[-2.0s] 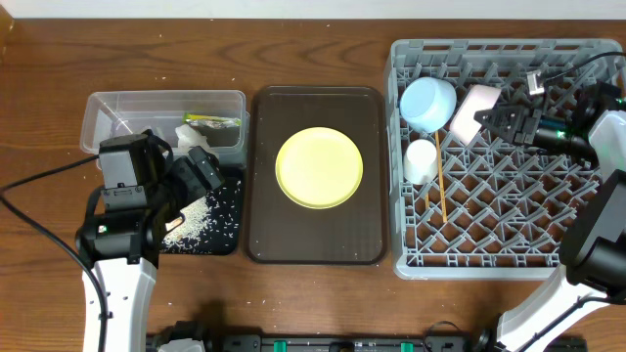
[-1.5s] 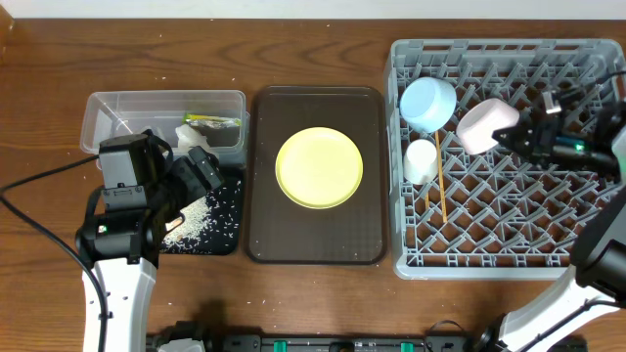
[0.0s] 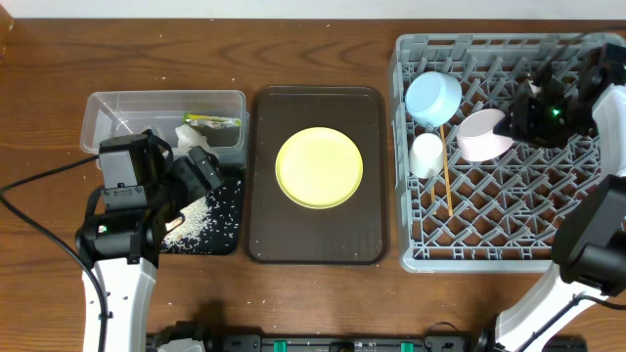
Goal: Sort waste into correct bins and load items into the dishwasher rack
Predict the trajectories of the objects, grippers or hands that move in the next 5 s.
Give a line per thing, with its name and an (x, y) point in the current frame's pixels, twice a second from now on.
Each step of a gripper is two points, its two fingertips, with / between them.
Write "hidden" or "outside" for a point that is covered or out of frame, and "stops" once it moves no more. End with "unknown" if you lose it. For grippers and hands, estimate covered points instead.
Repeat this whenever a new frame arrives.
yellow plate: (319, 168) (318, 168) (317, 167) (317, 167) (317, 167) (317, 167) (317, 167) (317, 167) (317, 167) (322, 158) (335, 126)
robot's right gripper: (494, 130)/(511, 135) (478, 126)/(497, 128) (473, 120)/(494, 121) (406, 126)/(425, 119) (324, 147)/(341, 131) (284, 192)/(297, 174) (288, 199)/(299, 182) (290, 202)/(300, 185) (295, 207)/(304, 191) (298, 201)/(298, 201) (280, 154)/(280, 154)

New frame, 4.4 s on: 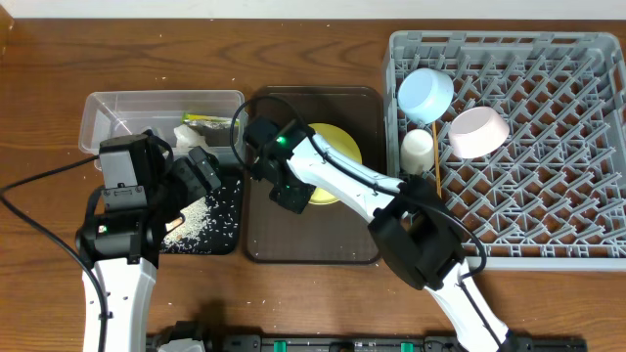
yellow plate: (319, 164) (332, 132) (370, 109) (421, 112) (448, 124) (452, 137) (458, 137) (467, 137) (475, 141) stops
robot's right gripper: (299, 199)/(299, 199) (273, 175)/(273, 175) (369, 107)/(369, 107) (442, 94)/(442, 94) (462, 116)/(462, 116) (464, 123)/(464, 123) (463, 131)/(466, 135) (464, 118)/(482, 131) (469, 107)/(487, 123) (489, 99)/(521, 115) (540, 100)/(592, 115)

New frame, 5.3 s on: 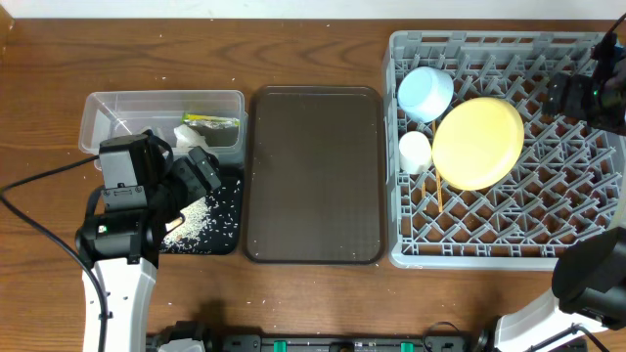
robot's right gripper: (547, 104)/(602, 119) (548, 105)/(604, 119) (548, 104)/(604, 118) (573, 84)/outside (561, 103)/outside (508, 161)/(588, 150) (474, 190)/(536, 183) (445, 204)/(496, 196) stops

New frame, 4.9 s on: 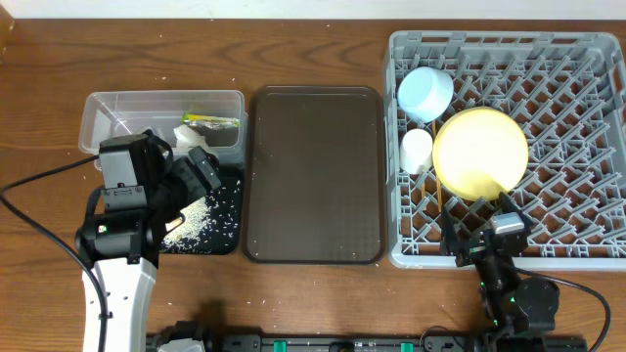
robot's left gripper: (174, 181)/(215, 158) (174, 181)/(214, 158) (175, 195)/(216, 171) (180, 240)/(222, 218) (176, 194)/(218, 187) (181, 198)/(222, 194) (185, 203)/(229, 198) (184, 199)/(236, 203) (189, 197)/(241, 206) stops

